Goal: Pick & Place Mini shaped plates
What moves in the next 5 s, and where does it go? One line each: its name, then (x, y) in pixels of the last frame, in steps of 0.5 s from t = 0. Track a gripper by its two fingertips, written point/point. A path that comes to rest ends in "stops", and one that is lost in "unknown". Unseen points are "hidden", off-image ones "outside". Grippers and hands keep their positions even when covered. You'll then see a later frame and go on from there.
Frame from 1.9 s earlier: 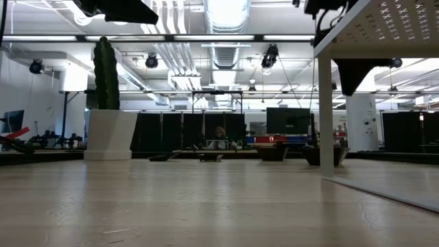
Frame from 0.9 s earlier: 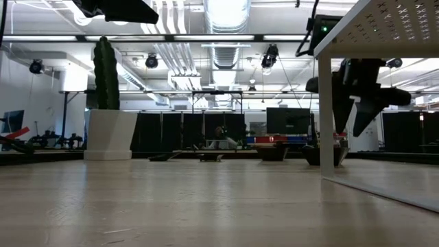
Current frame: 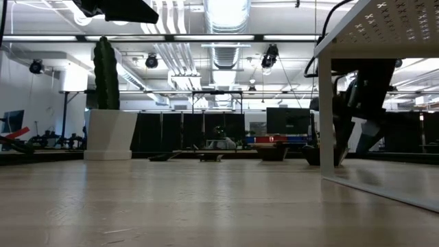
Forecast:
large black square dish: (324, 156) (323, 148) (320, 115) (318, 72) hidden hidden hidden hidden hidden hidden hidden
robot's left gripper: (156, 19)/(157, 17) (156, 19)/(157, 17) (156, 19)/(157, 18) (156, 19)/(157, 18) (157, 18)/(157, 16) (161, 5)/(161, 2) (162, 0)/outside (162, 0)/outside outside stops
robot's right gripper: (340, 155)/(356, 159) (347, 158)/(348, 158) (333, 115)/(333, 115) (341, 50)/(341, 50) outside outside outside outside outside outside outside

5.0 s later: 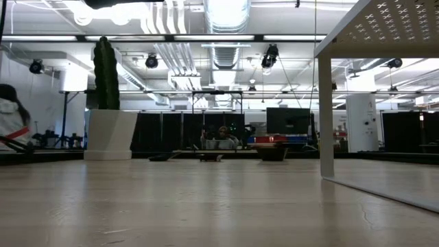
robot's left gripper: outside outside outside (142, 14)/(139, 9) (2, 56)/outside outside outside outside outside outside outside

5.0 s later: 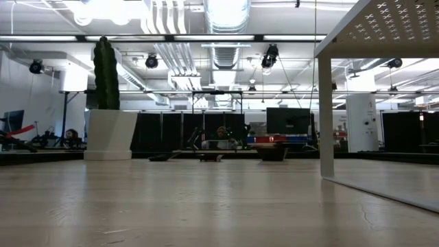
black footed mini plate: hidden (4, 45) (129, 83) (195, 125) (212, 156) (212, 164) stops
robot's left gripper: outside outside (143, 98)/(143, 98) (210, 123)/(210, 123) (219, 159)/(219, 159) (217, 161)/(218, 160) (216, 131)/(217, 129) (191, 48)/(192, 46) (148, 9)/(148, 8) outside outside
robot's right gripper: outside outside outside outside outside outside outside (286, 36)/(286, 36) (252, 77)/(252, 77) (236, 117)/(241, 121) (224, 153)/(233, 157)

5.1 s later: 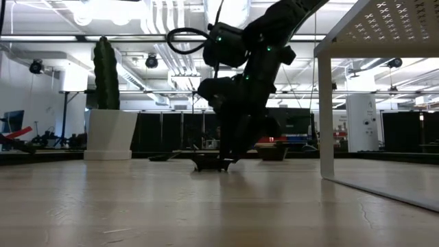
black footed mini plate: (212, 164) (212, 164) (214, 165) (257, 97) (301, 29) (329, 4) (336, 4) (335, 7) (335, 7) hidden hidden
robot's left gripper: outside outside outside outside outside outside (145, 4)/(145, 2) (145, 5)/(145, 3) (145, 5)/(145, 3) (145, 5)/(145, 3) (144, 9)/(145, 7)
robot's right gripper: (221, 156)/(231, 160) (219, 162)/(227, 166) (221, 164)/(223, 165) (226, 132)/(226, 132) (273, 26)/(273, 26) outside outside outside outside outside outside

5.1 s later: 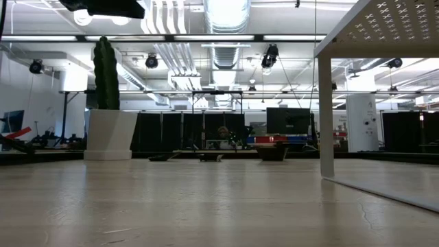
small deep black dish: (272, 154) (272, 154) (272, 154) (272, 154) (272, 154) (272, 154) (274, 154) (277, 154) (283, 128) hidden hidden
robot's right gripper: outside (272, 44)/(272, 44) (258, 93)/(258, 93) (247, 119)/(250, 119) (251, 134)/(257, 133) (255, 146)/(261, 144) (262, 153)/(267, 150) (265, 152)/(265, 152) (273, 134)/(273, 134) (299, 61)/(299, 61) outside

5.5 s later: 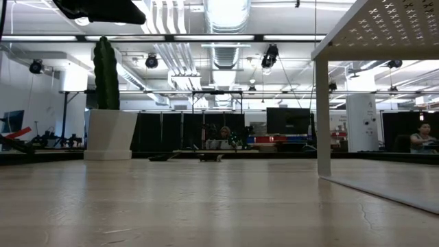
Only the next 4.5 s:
robot's left gripper: (144, 19)/(145, 17) (144, 20)/(145, 17) (144, 19)/(145, 17) (144, 20)/(145, 17) (144, 20)/(145, 17) (147, 24)/(149, 22) (170, 70)/(172, 69) (160, 101)/(162, 101) (160, 118)/(164, 119) (170, 143)/(176, 144)

